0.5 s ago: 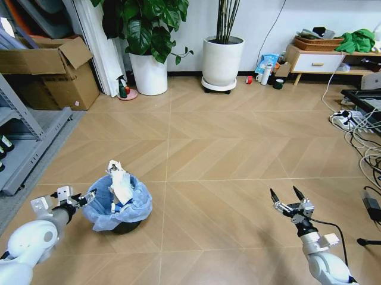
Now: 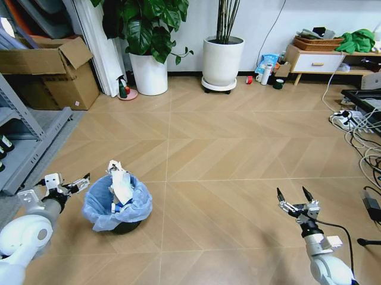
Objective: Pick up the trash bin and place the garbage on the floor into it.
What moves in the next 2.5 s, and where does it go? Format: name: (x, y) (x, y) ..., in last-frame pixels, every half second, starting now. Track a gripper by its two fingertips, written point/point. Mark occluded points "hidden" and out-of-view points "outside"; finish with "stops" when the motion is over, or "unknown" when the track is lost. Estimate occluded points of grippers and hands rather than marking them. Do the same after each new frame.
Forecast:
robot's left gripper: (65, 181)/(88, 175) (68, 173)/(91, 168) (44, 167)/(71, 160) (54, 178)/(80, 173) (73, 183)/(97, 179) (73, 183)/(97, 179)
robot's right gripper: (301, 188)/(279, 189) (311, 181)/(287, 182) (347, 162)/(318, 160) (298, 165)/(275, 165) (261, 169)/(241, 171) (261, 169)/(242, 171)

